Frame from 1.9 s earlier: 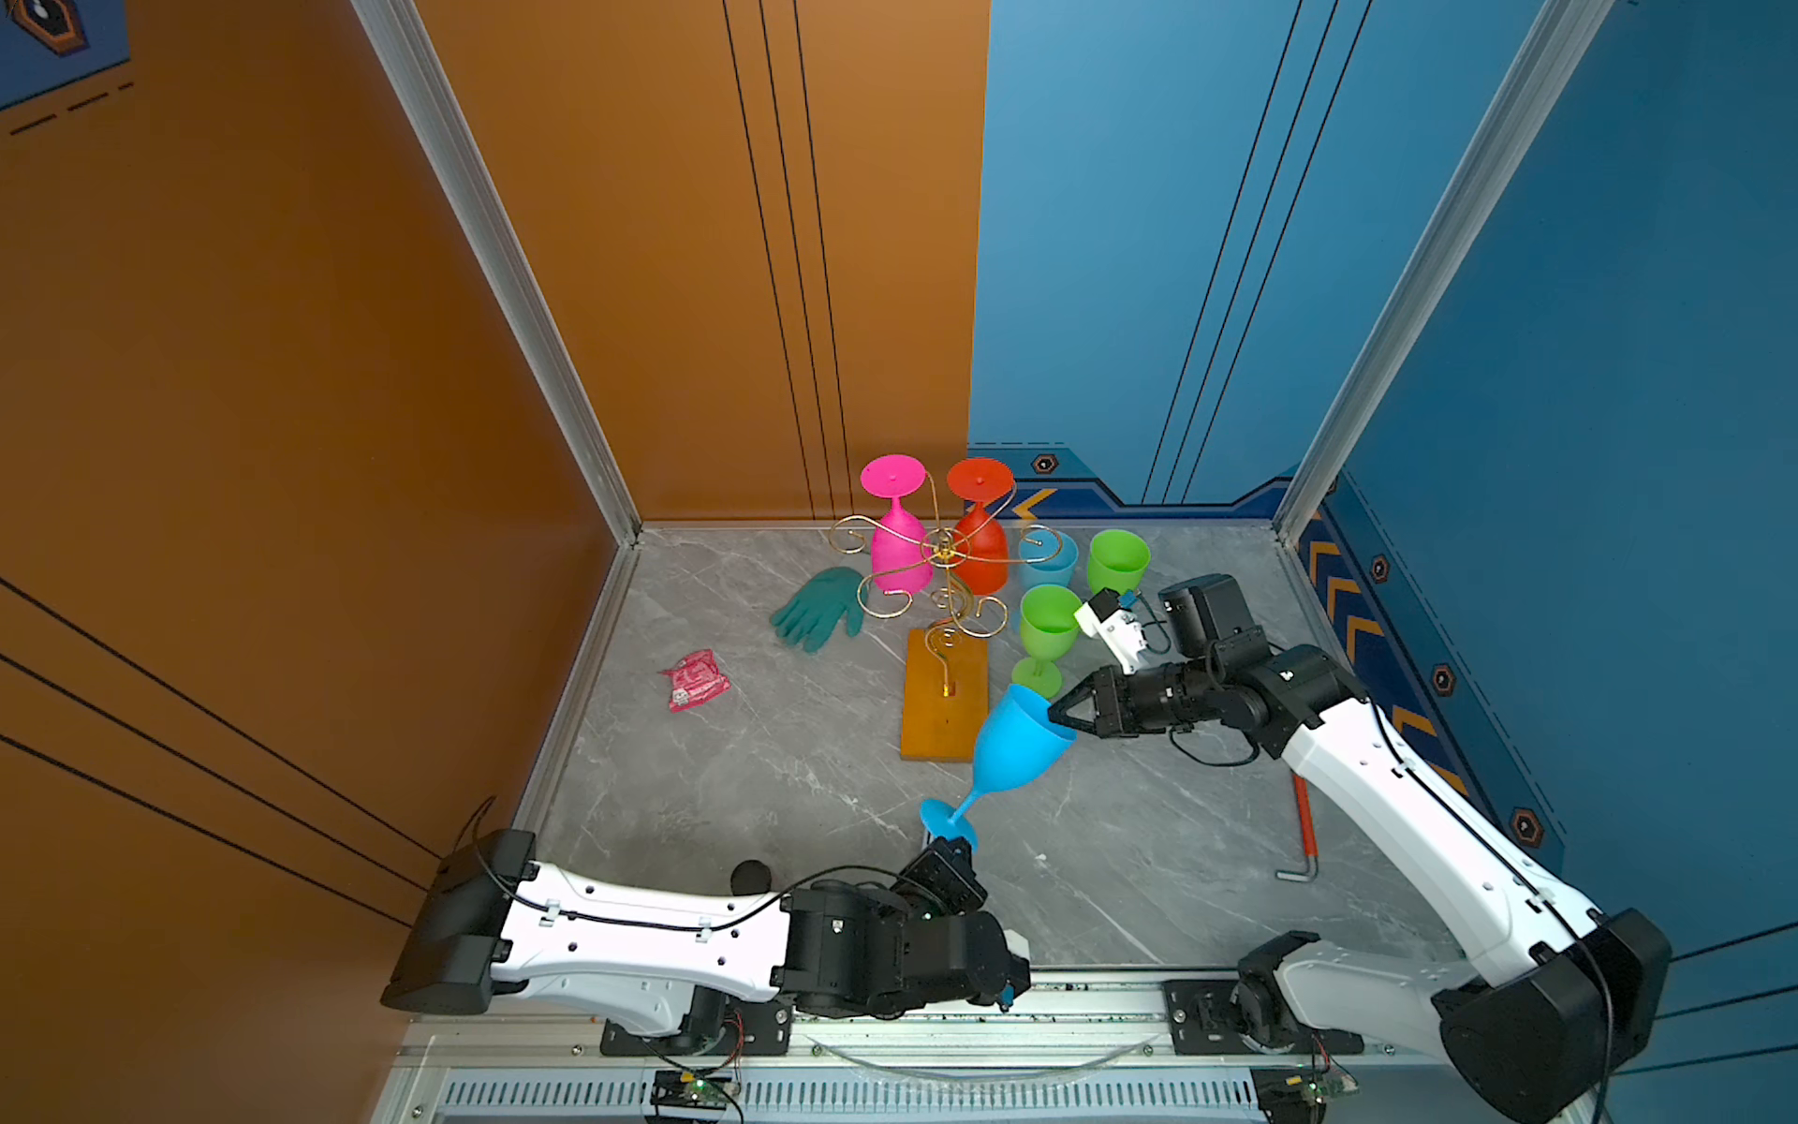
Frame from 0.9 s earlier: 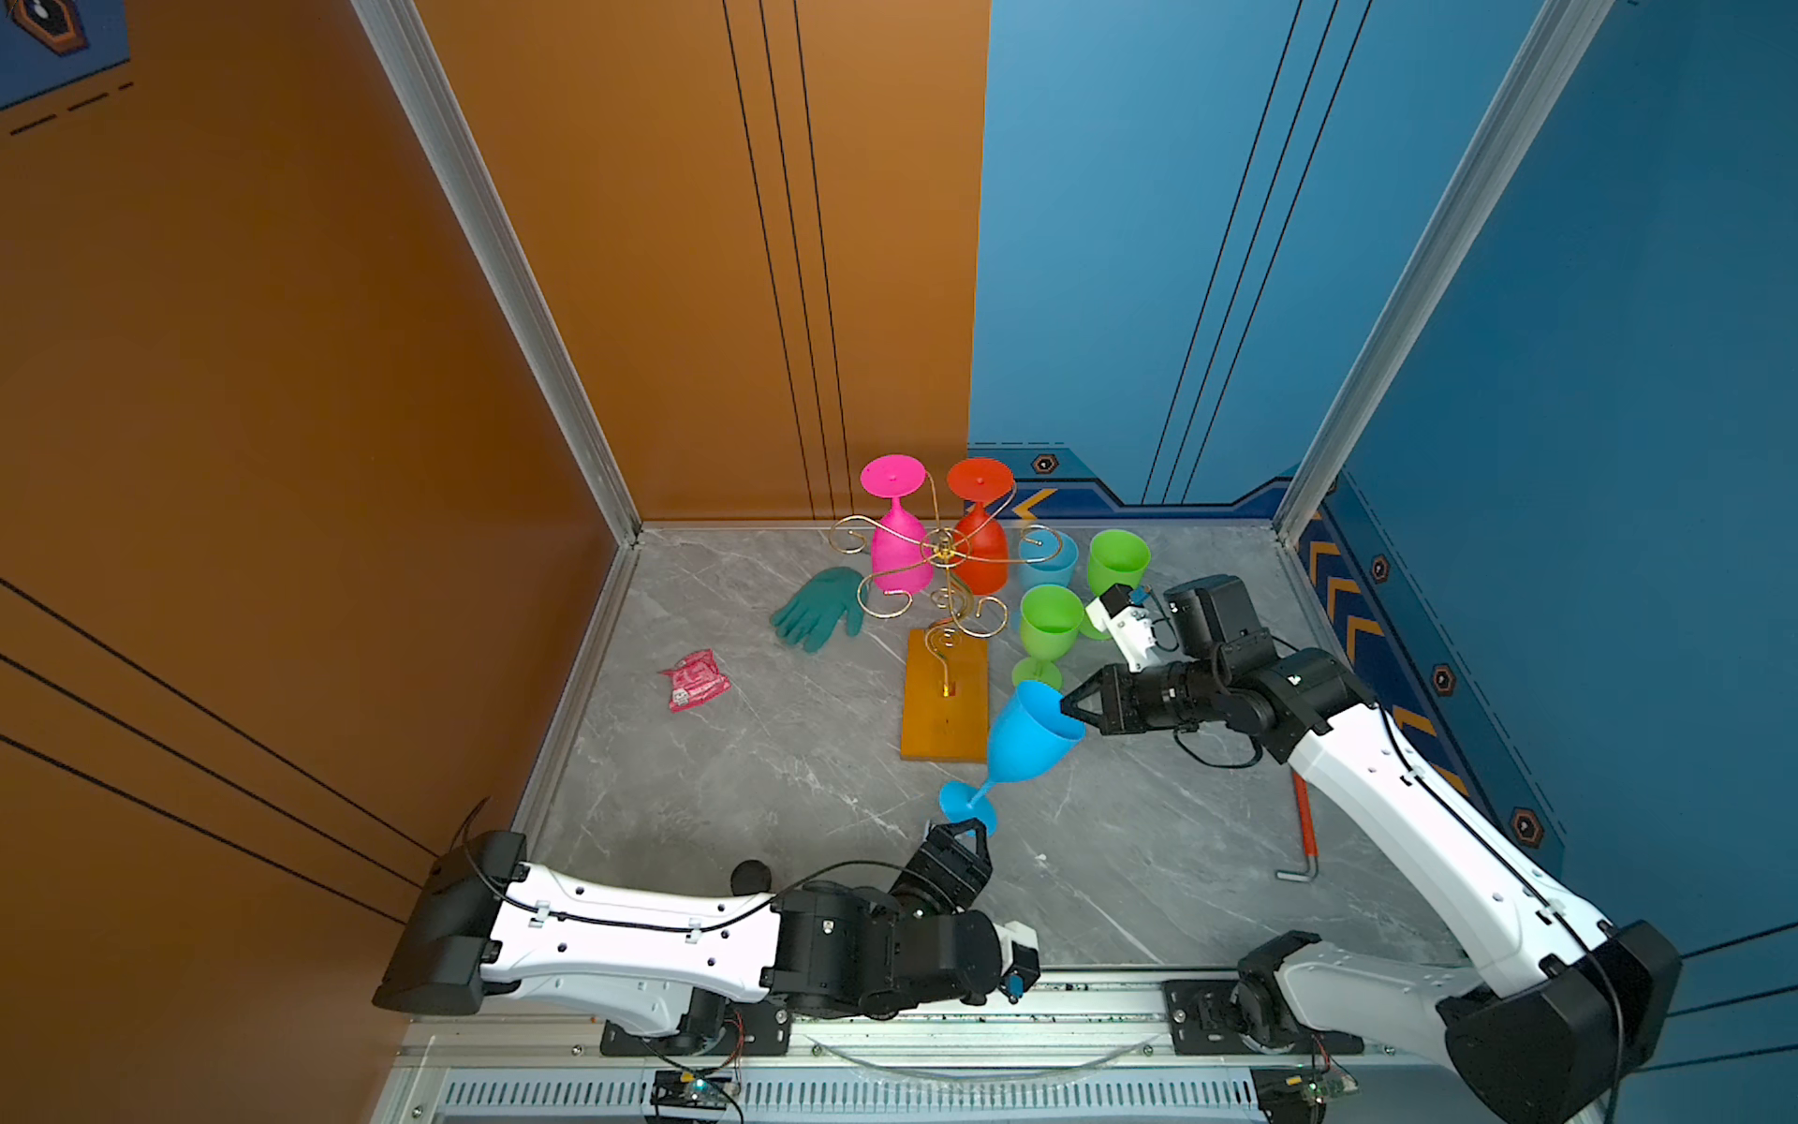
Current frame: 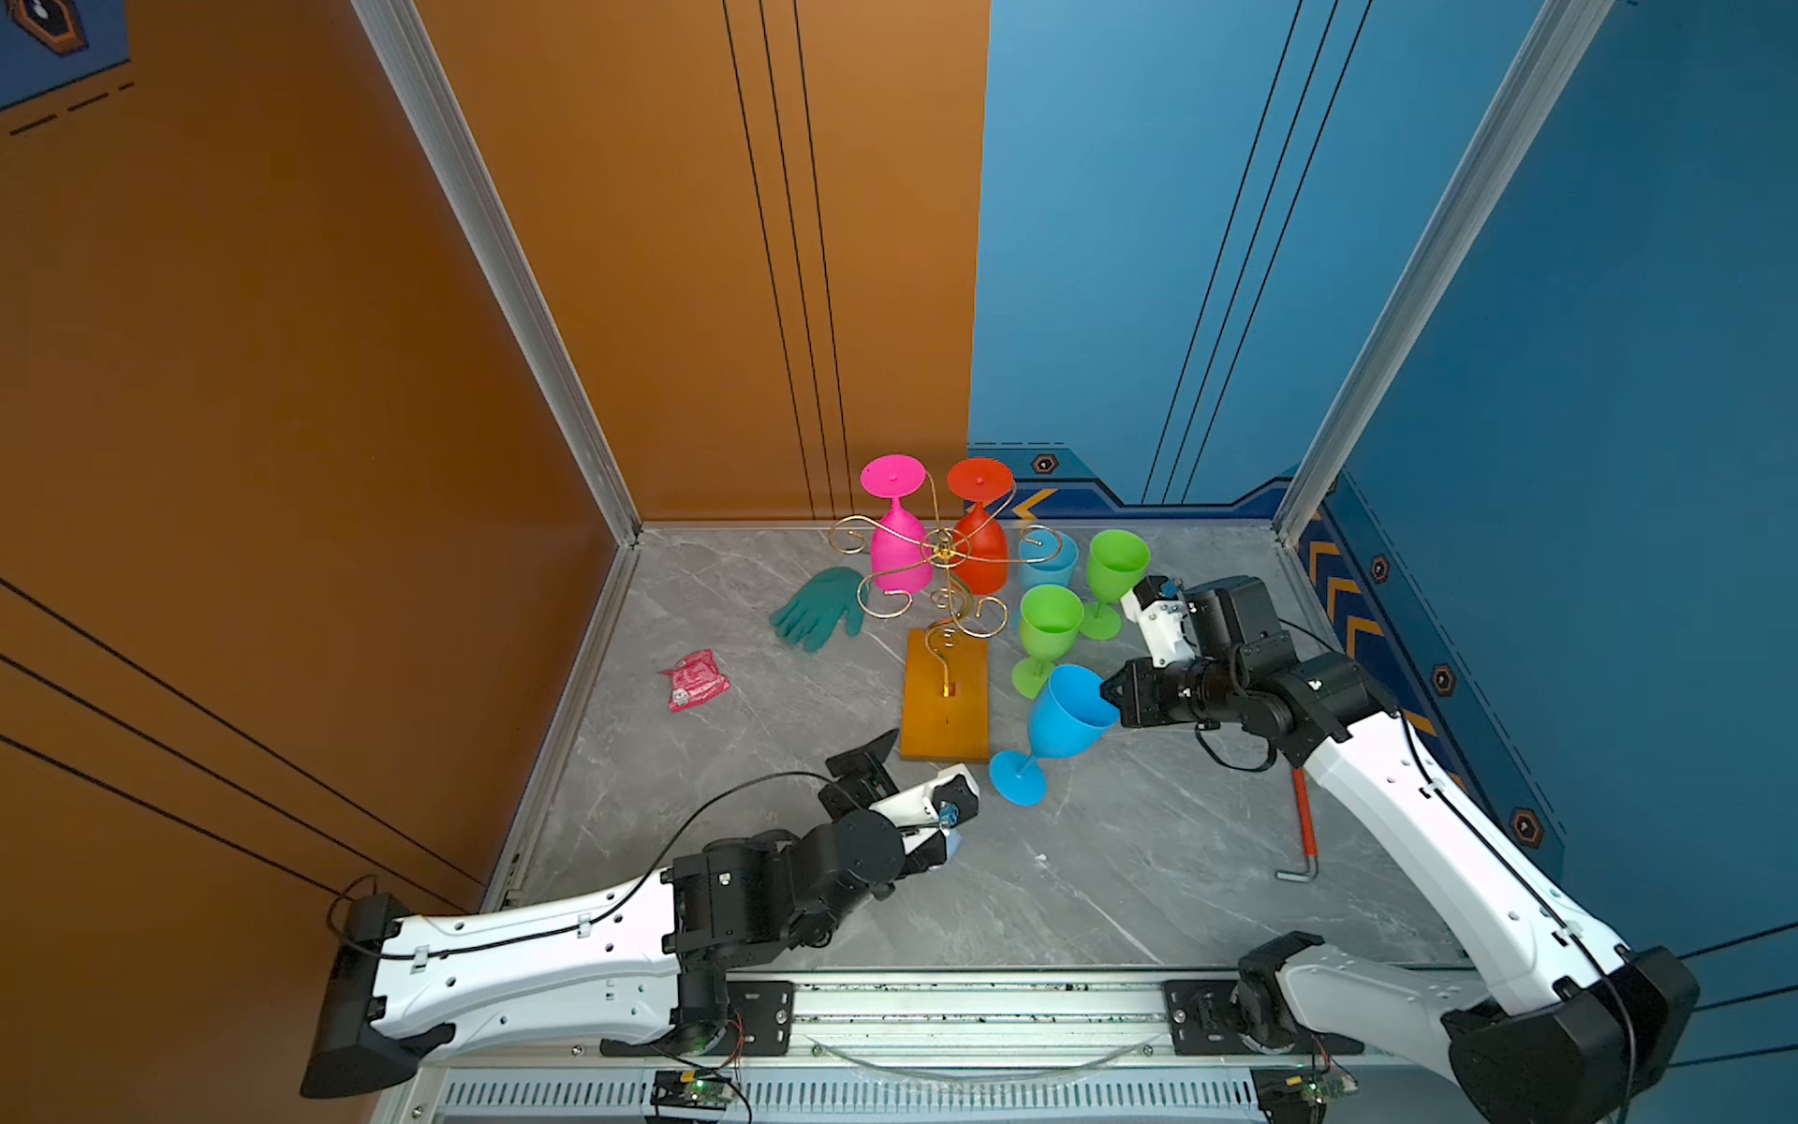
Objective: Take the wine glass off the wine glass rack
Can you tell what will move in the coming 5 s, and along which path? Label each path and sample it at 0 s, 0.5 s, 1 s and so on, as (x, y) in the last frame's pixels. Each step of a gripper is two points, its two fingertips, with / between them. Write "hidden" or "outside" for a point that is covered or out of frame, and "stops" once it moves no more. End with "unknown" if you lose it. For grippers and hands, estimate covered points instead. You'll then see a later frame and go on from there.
blue wine glass: (1059, 725) (1099, 699) (1127, 676) (1135, 641) (1127, 629) stops
robot's left gripper: (896, 733)/(939, 801) (838, 714)/(897, 768) (801, 708)/(868, 751) stops
robot's right gripper: (1103, 691)/(1104, 691) (1146, 673)/(1147, 673) (1177, 654)/(1178, 654) (1181, 617)/(1182, 617) (1170, 604)/(1171, 604) (1166, 602)/(1167, 602) (1161, 608)/(1164, 608) (1152, 608)/(1167, 609) (1145, 591)/(1183, 597) (1131, 561)/(1170, 571) (1106, 491)/(1133, 509)

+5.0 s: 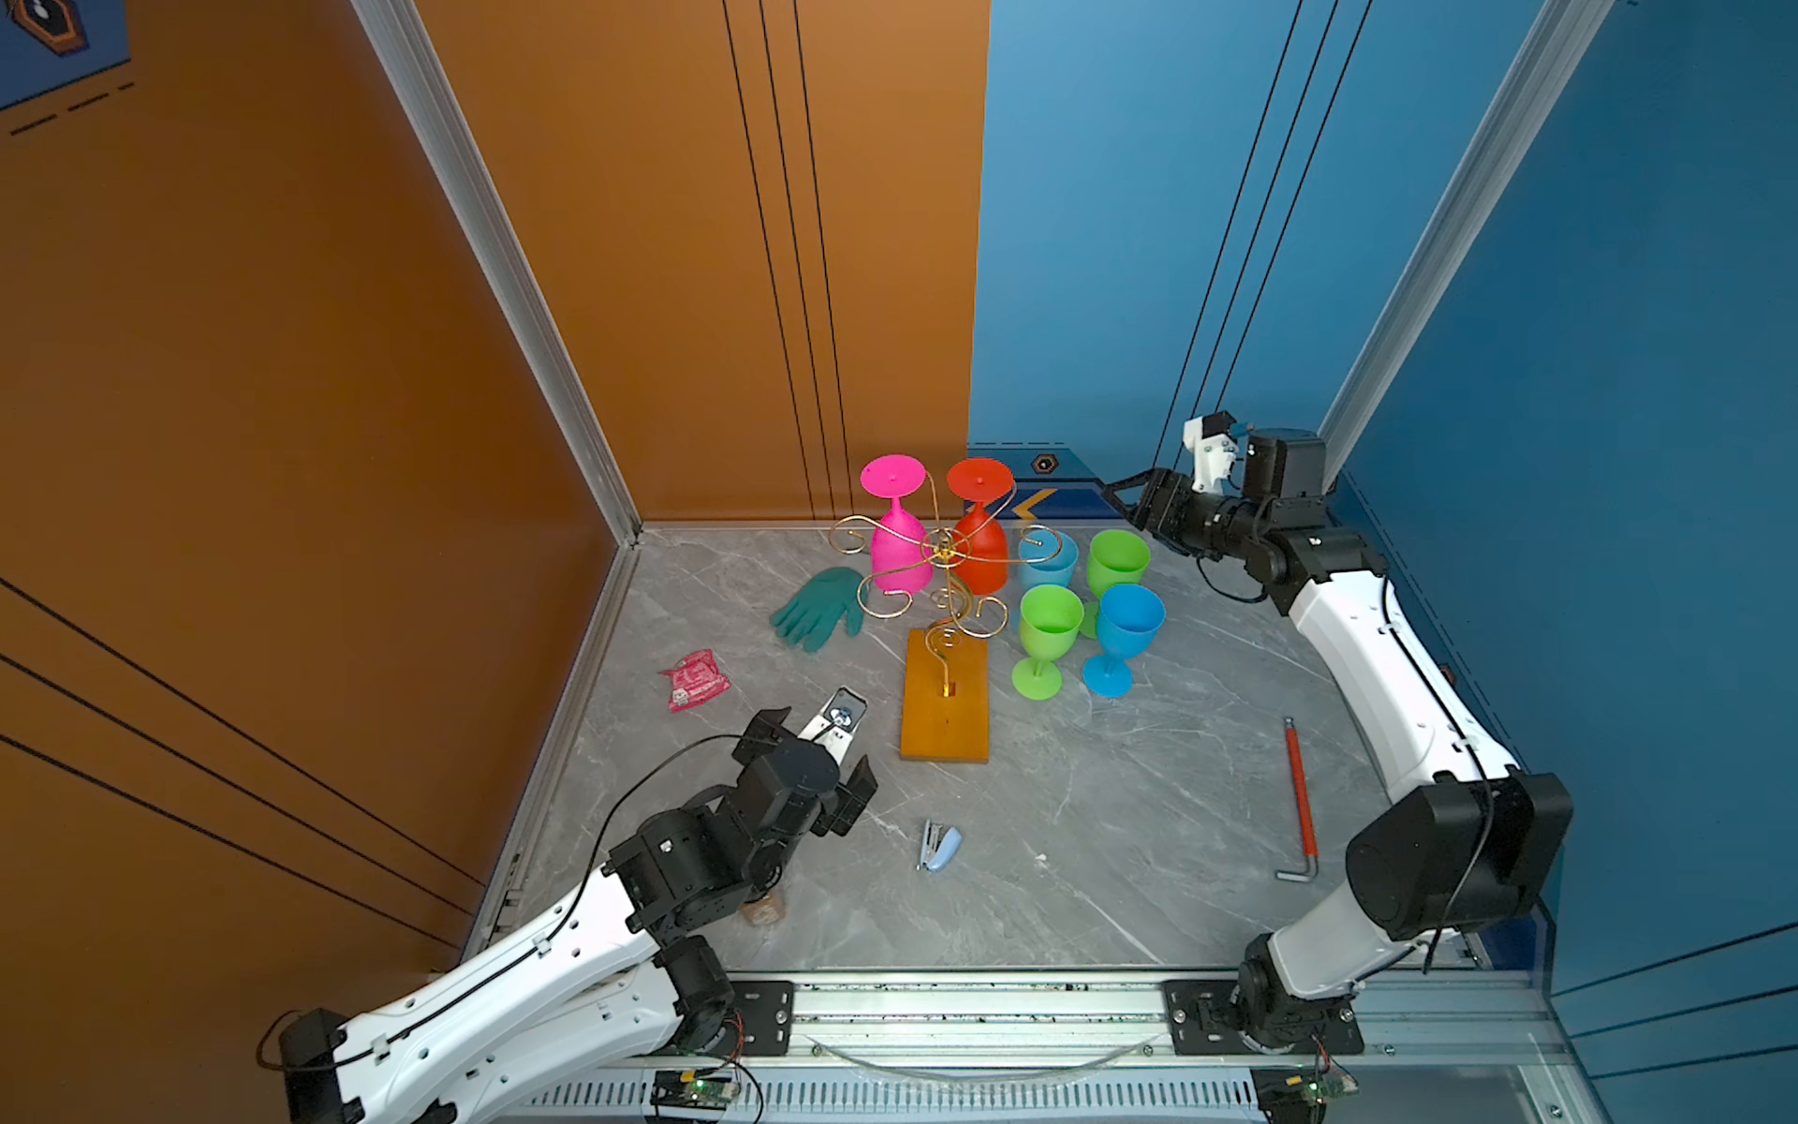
robot's right gripper: (1106, 491)/(1133, 509) (1063, 464)/(1083, 485) (1018, 457)/(1038, 476) (993, 467)/(1010, 483) (993, 472)/(1003, 482) (1000, 470)/(1009, 476) (1004, 468)/(1010, 471) (1008, 464)/(1010, 466) stops

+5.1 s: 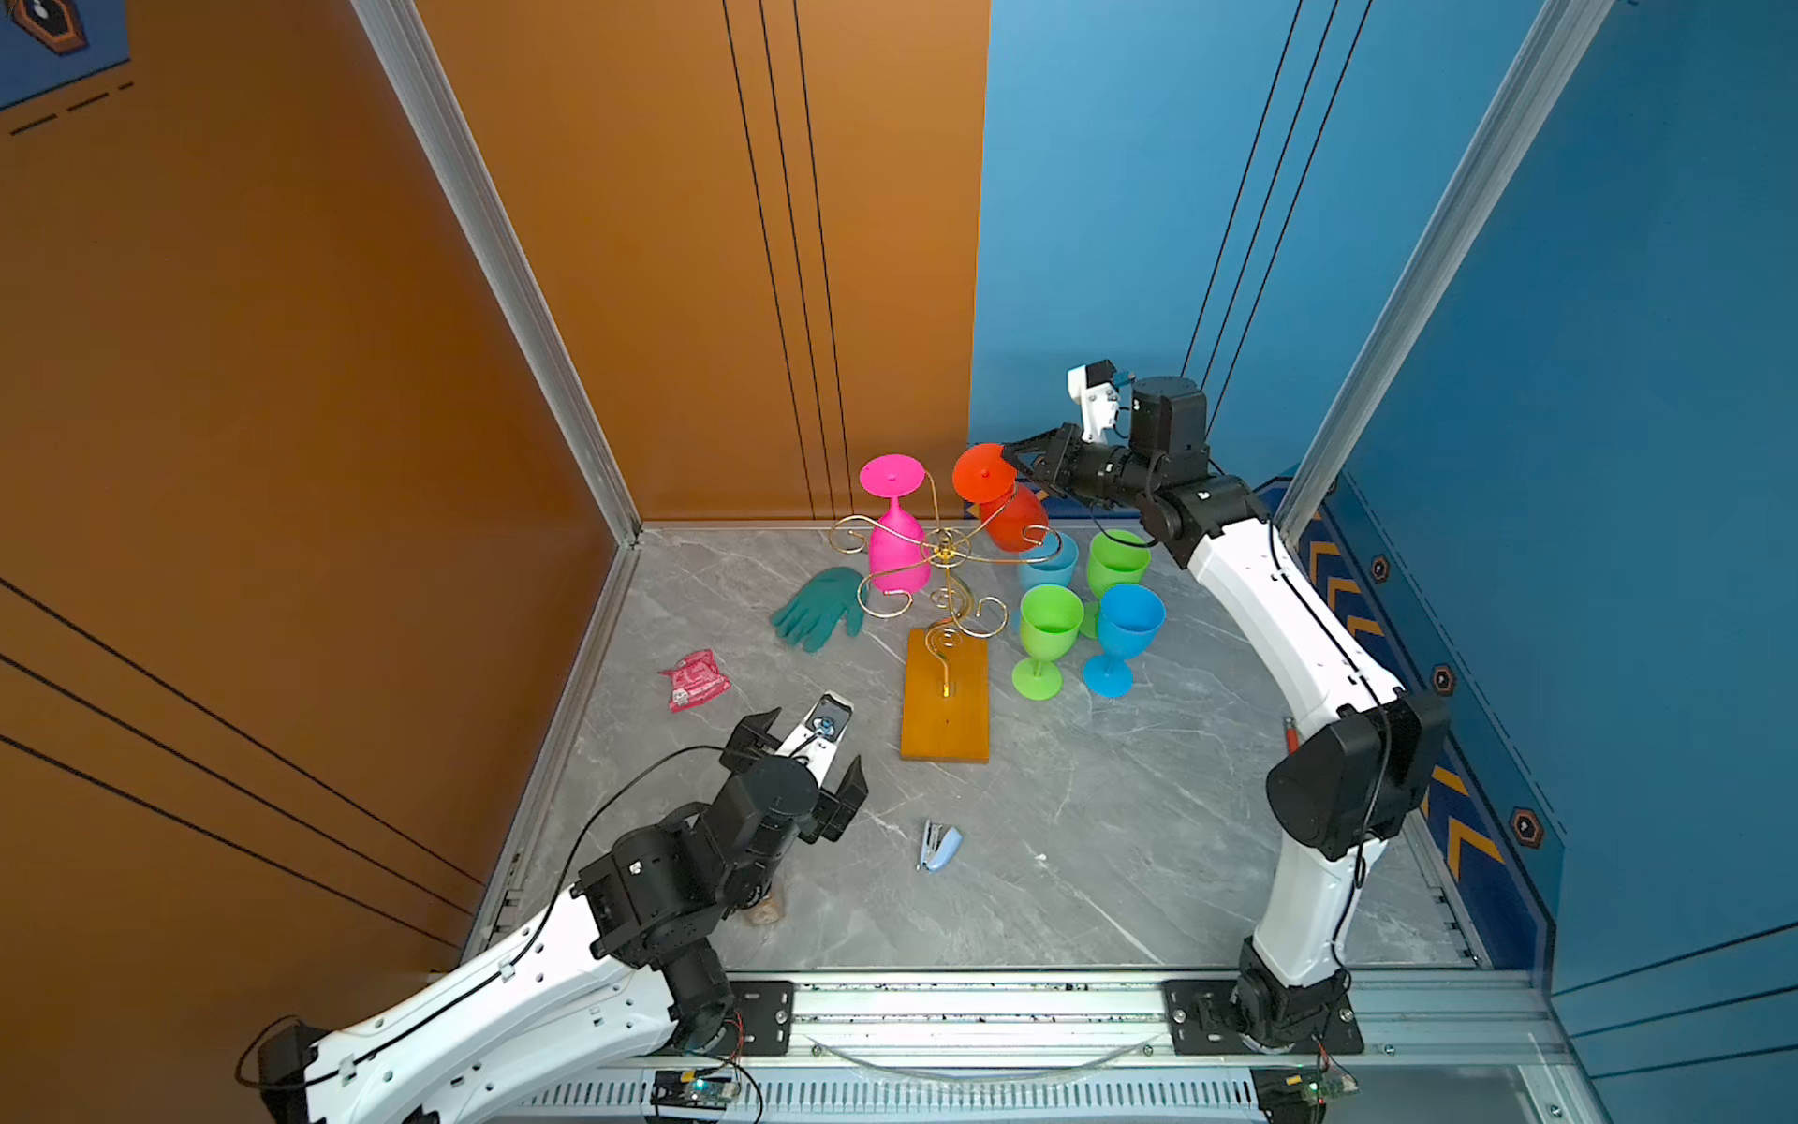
red wine glass: (1000, 497) (1000, 492) (1008, 500) (1010, 505) (990, 517) (973, 504) (969, 486) (983, 472) (1037, 455) (1101, 497) (1141, 559)
robot's right gripper: (1006, 451)/(1007, 451) (1008, 442)/(1009, 443) (1016, 453)/(1017, 454) (1024, 458)/(1025, 459) (1004, 472)/(1004, 473) (990, 455)/(990, 456) (975, 445)/(975, 446) (1001, 427)/(1002, 427) (1058, 411)/(1058, 412) (1121, 454)/(1121, 455) (1165, 523)/(1165, 523)

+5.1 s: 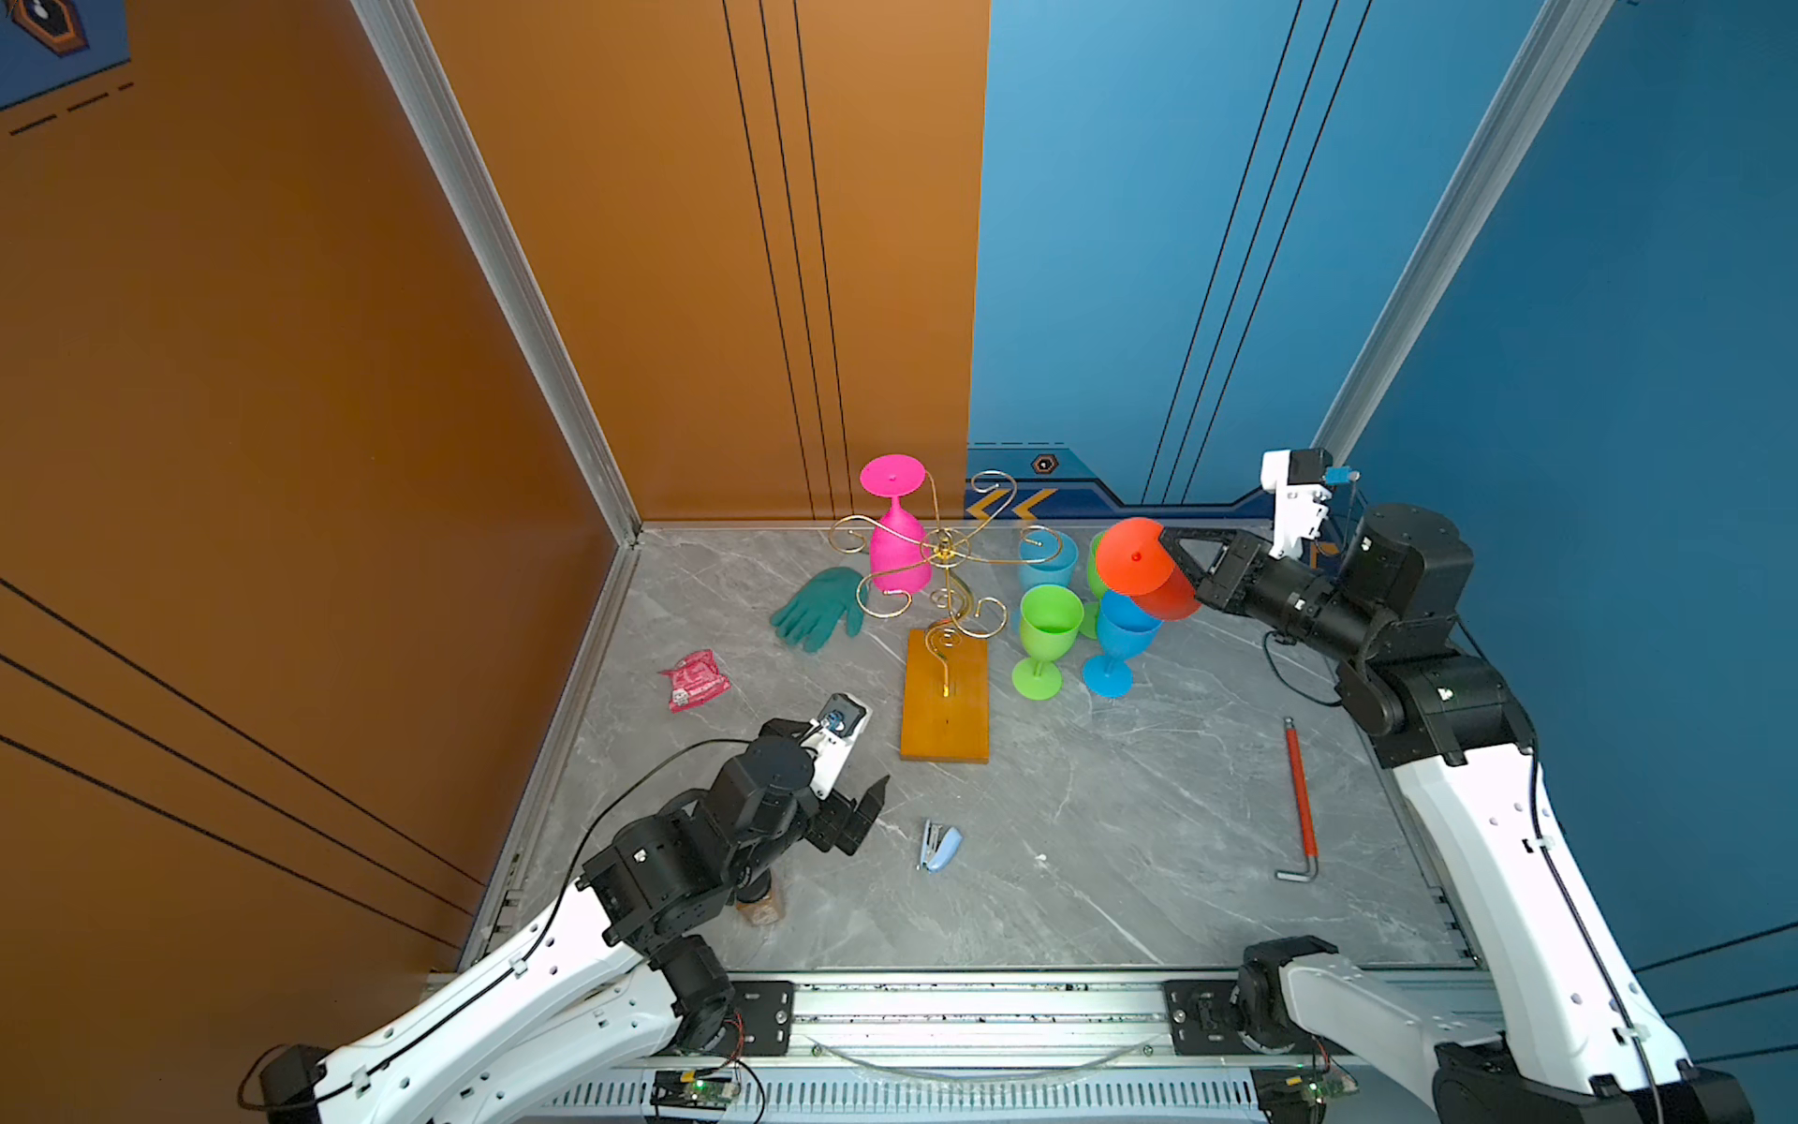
red wine glass: (1146, 568) (1125, 639) (1077, 686) (1033, 722) (997, 739) (973, 747) (963, 745) (960, 746) (956, 754) (951, 763) (945, 770)
robot's left gripper: (816, 728)/(884, 779) (853, 739)/(911, 793) (885, 738)/(925, 781) (918, 743)/(939, 773) (925, 751)/(940, 774) (933, 764)/(941, 779) (937, 768)/(941, 776) (940, 774)/(941, 775) (941, 776)/(942, 777) (934, 802)/(935, 803) (935, 845)/(936, 848)
robot's right gripper: (1165, 534)/(1166, 534) (1143, 613)/(1144, 613) (1081, 679)/(1082, 678) (1040, 706)/(1041, 705) (1005, 731)/(1005, 730) (981, 736)/(981, 735) (972, 733)/(972, 732) (971, 734)/(971, 733) (970, 743)/(975, 735) (986, 742)/(1001, 719) (999, 738)/(1021, 718)

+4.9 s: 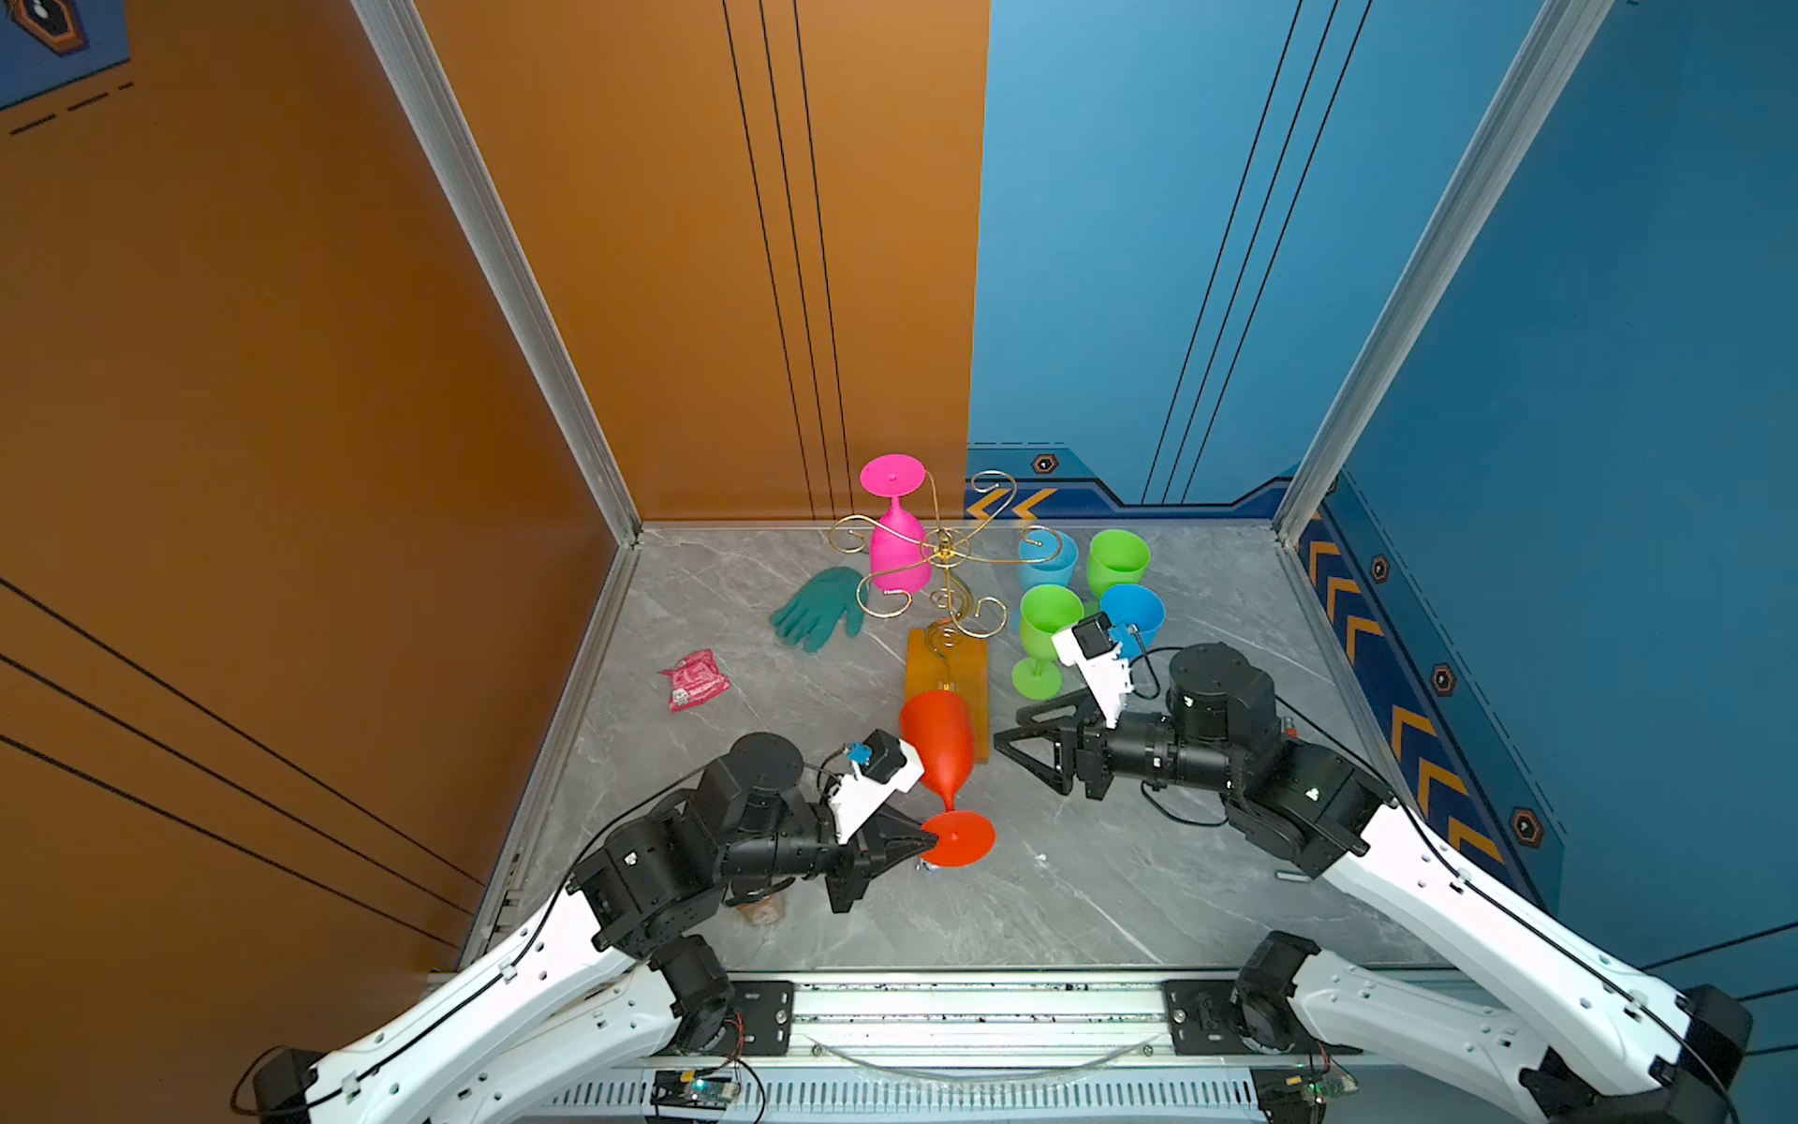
red wine glass: (944, 770) (950, 767) (958, 778) (953, 769) (956, 767) (958, 767) (959, 765) (961, 767) (961, 765) (966, 758) (992, 732)
robot's left gripper: (934, 838)/(935, 841) (936, 857)/(937, 861) (929, 865)/(929, 869) (911, 850)/(911, 852) (903, 834)/(902, 836) (899, 826)/(898, 828) (898, 823)/(897, 825) (896, 824)/(895, 826) (897, 824)/(896, 826) (903, 818)/(893, 838) (891, 789)/(897, 852)
robot's right gripper: (997, 739)/(1017, 718) (1018, 716)/(1046, 704) (1026, 701)/(1055, 695) (1018, 693)/(1047, 688) (1004, 687)/(1029, 684) (1002, 701)/(1021, 695) (999, 715)/(1010, 711) (1001, 716)/(1005, 715) (1002, 718)/(1003, 717) (1012, 711)/(1012, 711) (1039, 692)/(1040, 692)

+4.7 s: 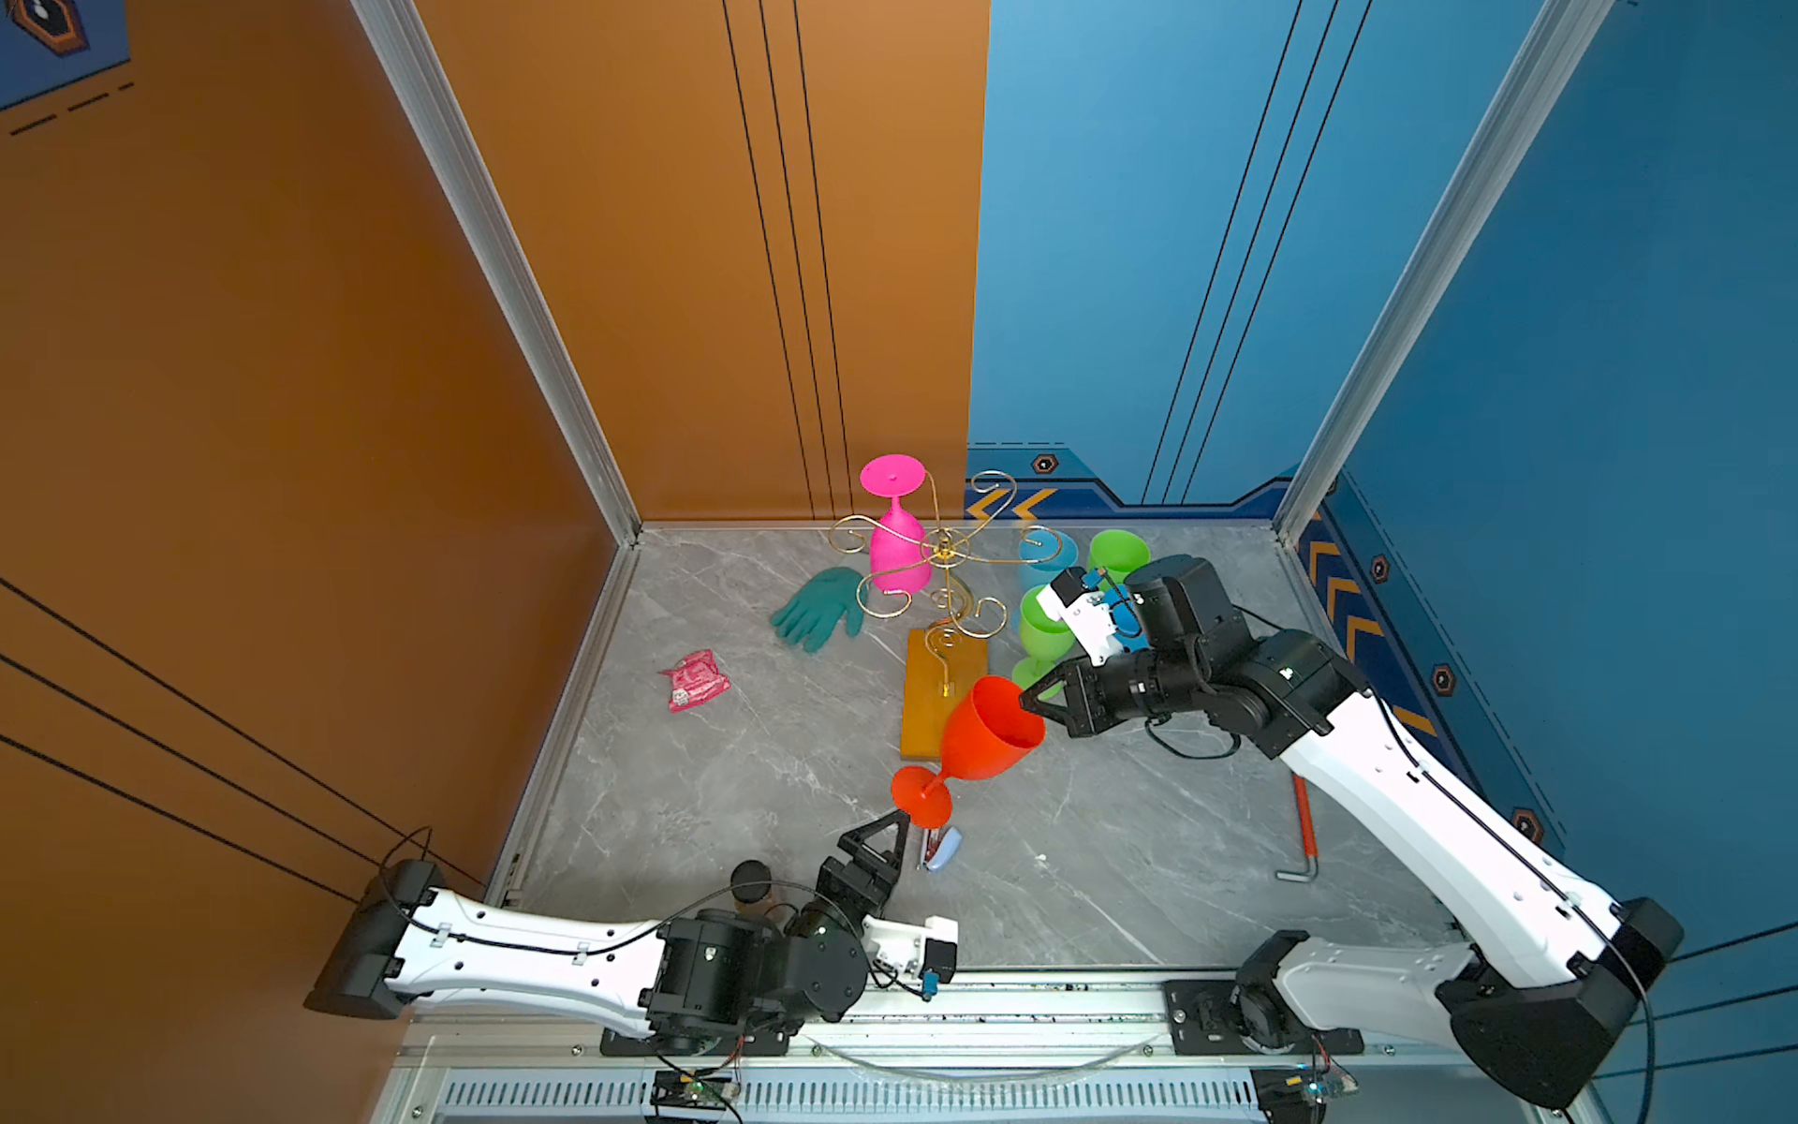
red wine glass: (975, 745) (1004, 726) (1032, 718) (1049, 713) stops
robot's left gripper: (904, 815)/(892, 853) (876, 759)/(900, 830) (817, 698)/(882, 758) (770, 684)/(848, 719) (747, 690)/(825, 708) (748, 693)/(825, 706) (748, 688)/(825, 701) (747, 688)/(825, 701) (747, 688)/(824, 701) (737, 673)/(814, 680) (726, 605)/(798, 595)
robot's right gripper: (1024, 701)/(1025, 701) (1051, 689)/(1051, 689) (1078, 684)/(1079, 684) (1089, 678)/(1090, 678) (1095, 675)/(1097, 674) (1096, 666)/(1097, 666) (1087, 670)/(1088, 670) (1082, 667)/(1084, 666) (1070, 670)/(1092, 665) (1084, 656)/(1129, 647) (1093, 674)/(1137, 670)

